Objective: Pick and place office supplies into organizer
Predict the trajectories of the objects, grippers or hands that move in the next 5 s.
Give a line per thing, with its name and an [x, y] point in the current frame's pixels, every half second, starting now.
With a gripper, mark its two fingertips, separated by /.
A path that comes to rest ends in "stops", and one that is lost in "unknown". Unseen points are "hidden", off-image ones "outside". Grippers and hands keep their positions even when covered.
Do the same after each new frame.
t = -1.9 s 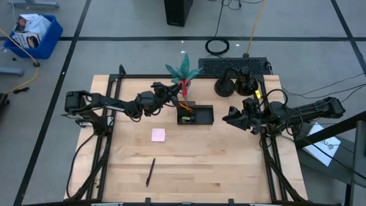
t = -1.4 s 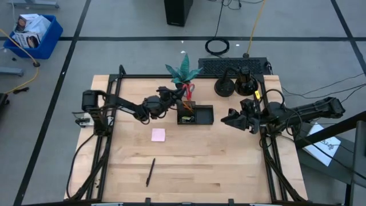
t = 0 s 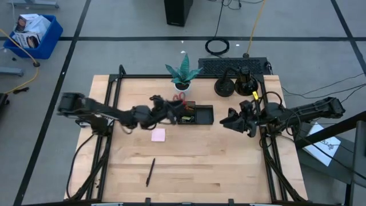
black pen: [150, 172] [150, 172] [150, 172] [150, 172] [150, 172] [150, 172] [154, 172] [159, 170] [166, 164] [172, 159] [178, 155]
robot's left gripper: [184, 99]/[186, 103] [169, 130]/[171, 133] [153, 162]/[156, 162] [149, 181]/[155, 181] [146, 181]/[152, 182] [144, 178]/[150, 180] [148, 181]/[150, 181] [156, 178]/[157, 178] [163, 171]/[164, 171] [169, 166]/[169, 167] [175, 162]/[175, 162]
robot's right gripper: [224, 124]/[221, 122] [219, 122]/[217, 119] [213, 123]/[212, 121] [212, 125]/[212, 121] [212, 125]/[212, 122] [212, 125]/[212, 122] [212, 126]/[212, 122] [212, 125]/[212, 122] [212, 126]/[212, 122] [215, 139]/[213, 134] [205, 146]/[203, 142]

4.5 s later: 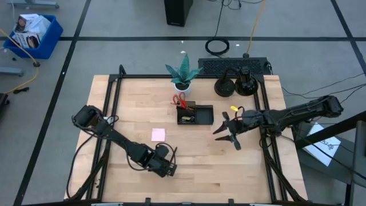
black pen: [172, 159] [178, 155] [180, 157] [181, 157] [182, 157] [183, 157] [183, 157] [183, 156] [184, 158] stops
robot's left gripper: [169, 166]/[169, 167] [175, 162]/[175, 162] [176, 163]/[176, 163] [177, 164]/[177, 164] [178, 163]/[178, 163] [179, 162]/[179, 163] [179, 162]/[180, 162] [180, 161]/[181, 162] [182, 150]/[187, 154] [177, 149]/[183, 155] [175, 151]/[181, 157]
robot's right gripper: [215, 139]/[213, 134] [205, 146]/[203, 142] [194, 152]/[191, 148] [187, 152]/[184, 148] [187, 153]/[184, 149] [187, 154]/[183, 150] [186, 153]/[185, 152] [187, 151]/[186, 151] [189, 151]/[189, 151] [193, 160]/[190, 158] [193, 156]/[189, 152]

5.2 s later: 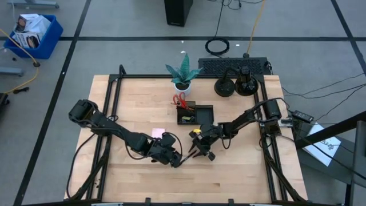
black pen: [186, 158] [186, 160] [186, 151] [184, 134] [183, 117] [183, 110] [183, 110] [184, 110] [184, 110] [183, 105] [183, 100]
robot's left gripper: [176, 150]/[183, 156] [176, 151]/[183, 157] [176, 151]/[183, 156] [175, 122]/[180, 124] [157, 96]/[160, 99] [170, 100]/[174, 104] [175, 102]/[179, 106] [181, 102]/[184, 106] [182, 103]/[184, 104] [183, 101]/[183, 102] [177, 92]/[178, 93]
robot's right gripper: [192, 158]/[188, 153] [191, 159]/[189, 156] [187, 154]/[187, 154] [183, 144]/[183, 143] [188, 118]/[188, 117] [190, 112]/[190, 111] [191, 111]/[191, 111] [191, 110]/[191, 109] [192, 110]/[191, 109] [192, 110]/[191, 108] [200, 118]/[200, 116]

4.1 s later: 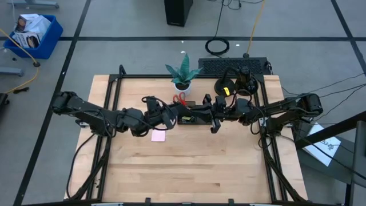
black pen: [184, 110] [183, 104] [183, 99] [182, 92] [186, 97] [186, 101] [185, 103] stops
robot's left gripper: [182, 103]/[184, 104] [182, 101]/[183, 101] [177, 91]/[178, 92] [178, 84]/[179, 85] [190, 95]/[190, 95] [187, 98]/[188, 98] [188, 98]/[194, 100] [170, 118]/[178, 118] [151, 134]/[165, 132] [152, 134]/[166, 134] [154, 137]/[168, 137]
robot's right gripper: [192, 110]/[191, 109] [192, 111]/[191, 109] [204, 119]/[203, 118] [219, 119]/[218, 117] [220, 118]/[219, 117] [220, 118]/[219, 117] [220, 118]/[219, 117] [222, 121]/[221, 120] [223, 124]/[222, 122] [226, 131]/[225, 130] [226, 131]/[224, 130]

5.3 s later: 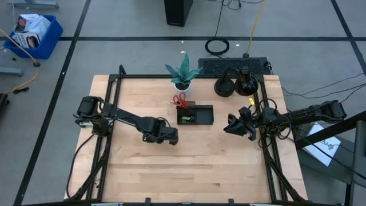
pink sticky note pad: hidden hidden hidden [158, 135] [159, 135] [159, 135] [158, 135] [159, 136] hidden hidden [186, 125]
robot's left gripper: [158, 140]/[172, 140] [165, 138]/[179, 138] [161, 137]/[174, 138] [154, 136]/[168, 136] [153, 132]/[167, 132] [154, 136]/[168, 135] [152, 137]/[165, 137] [153, 136]/[164, 136] [156, 135]/[164, 136] [168, 137]/[175, 137] [189, 132]/[195, 131]
robot's right gripper: [226, 130]/[224, 129] [225, 130]/[223, 129] [224, 129]/[223, 128] [223, 128]/[222, 126] [223, 128]/[222, 127] [223, 128]/[222, 127] [222, 128]/[221, 127] [222, 127]/[221, 126] [221, 124]/[220, 123] stops

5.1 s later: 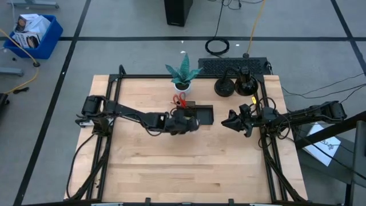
red-handled scissors: [181, 102] [181, 102] hidden hidden hidden hidden hidden hidden [213, 105] stops
black pen: [184, 105] hidden hidden hidden hidden hidden hidden hidden [214, 109] stops
pink sticky note pad: [186, 125] [196, 114] [202, 105] [202, 112] [204, 111] [205, 113] [207, 118] [220, 126] [224, 128] stops
black desk organizer: [195, 114] [195, 114] [195, 114] [195, 114] [195, 114] [195, 116] [198, 117] [214, 121] [218, 122] stops
robot's left gripper: [192, 128]/[198, 127] [198, 115]/[203, 113] [202, 104]/[207, 103] [203, 114]/[209, 115] [203, 109]/[210, 109] [204, 111]/[211, 111] [205, 112]/[216, 111] [220, 102]/[229, 103] [207, 91]/[216, 97] [210, 112]/[214, 123] [178, 113]/[178, 123]
robot's right gripper: [222, 123]/[221, 122] [226, 121]/[224, 120] [228, 121]/[226, 120] [234, 117]/[233, 116] [233, 118]/[232, 117] [234, 120]/[232, 119] [234, 120]/[232, 119] [236, 119]/[234, 118] [237, 116]/[236, 115] [236, 124]/[234, 122] [231, 119]/[230, 117]

